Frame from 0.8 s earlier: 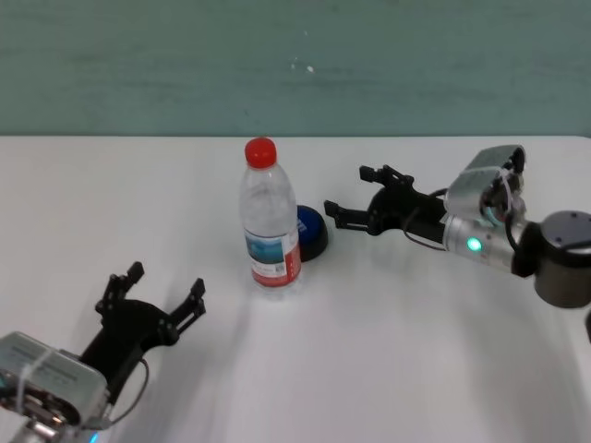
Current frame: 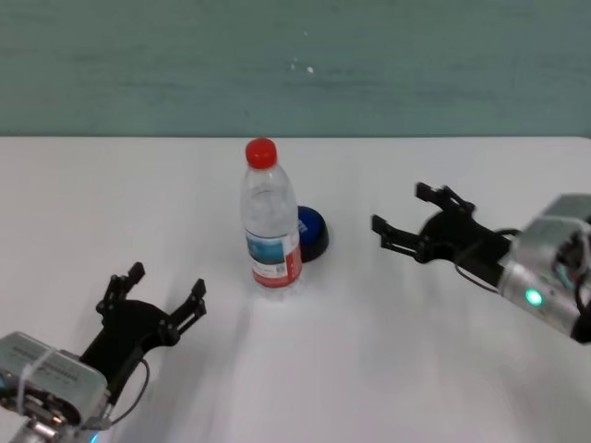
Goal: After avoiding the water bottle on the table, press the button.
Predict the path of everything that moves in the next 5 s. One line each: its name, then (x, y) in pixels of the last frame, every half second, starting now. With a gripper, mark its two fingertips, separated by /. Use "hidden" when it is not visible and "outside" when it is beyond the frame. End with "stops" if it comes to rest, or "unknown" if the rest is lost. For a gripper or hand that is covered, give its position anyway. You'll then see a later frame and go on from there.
robot's right gripper: (369, 212)/(412, 182) (396, 216)/(443, 194) (392, 229)/(440, 210) (369, 253)/(416, 229) (366, 257)/(413, 231) (364, 254)/(411, 228) (355, 256)/(403, 230) (355, 257)/(402, 231) (362, 252)/(410, 227) (369, 249)/(418, 225) (375, 251)/(425, 228)

